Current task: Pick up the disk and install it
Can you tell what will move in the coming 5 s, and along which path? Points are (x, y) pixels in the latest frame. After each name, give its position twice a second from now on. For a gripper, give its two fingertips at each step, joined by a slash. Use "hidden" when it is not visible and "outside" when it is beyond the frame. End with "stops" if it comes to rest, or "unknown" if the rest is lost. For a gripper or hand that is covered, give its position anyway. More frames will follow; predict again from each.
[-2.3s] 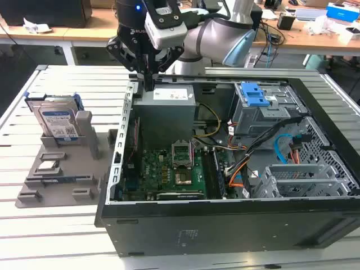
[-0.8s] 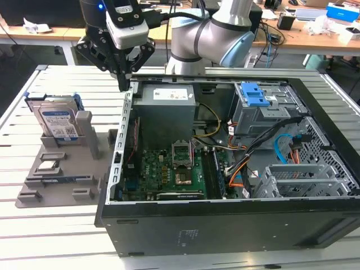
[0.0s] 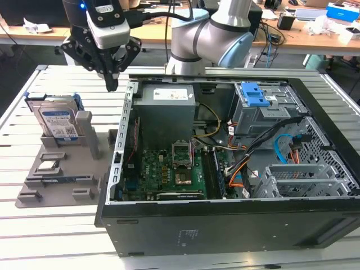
black two-finger robot gripper: (110, 91)/(115, 90) (103, 91)/(108, 90) (96, 91)/(101, 90) (90, 91)/(95, 90) (83, 91)/(88, 90) (75, 91)/(80, 90) (68, 91)/(73, 90) (61, 91)/(66, 90) (54, 91)/(59, 90) (47, 91)/(52, 89) (41, 91)/(46, 89)

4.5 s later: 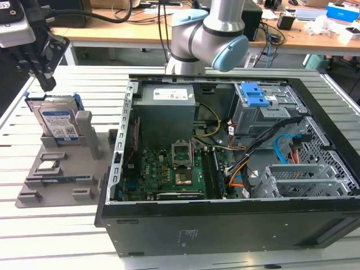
black two-finger robot gripper: (47, 91)/(52, 89) (41, 91)/(46, 89) (34, 91)/(39, 89) (27, 90)/(32, 89) (21, 90)/(26, 88) (15, 90)/(20, 88) (8, 90)/(14, 88) (4, 90)/(9, 88) (5, 88)/(10, 87) stops

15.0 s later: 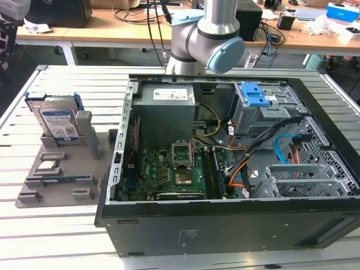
black two-finger robot gripper: (4, 85)/(7, 82) (4, 85)/(7, 82) (4, 85)/(7, 82) (3, 85)/(6, 81) (1, 86)/(7, 79) (0, 87)/(6, 77) stops

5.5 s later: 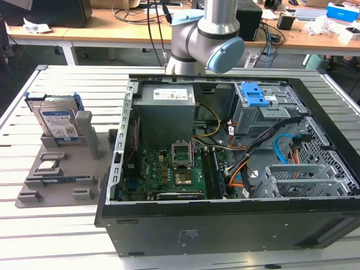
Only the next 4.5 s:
black two-finger robot gripper: (0, 84)/(6, 74) (5, 83)/(12, 73) (10, 83)/(18, 72) (15, 82)/(23, 71) (19, 81)/(26, 70) (23, 80)/(30, 69) (27, 79)/(34, 68) (30, 79)/(36, 69) (32, 79)/(38, 69) (34, 80)/(40, 70)

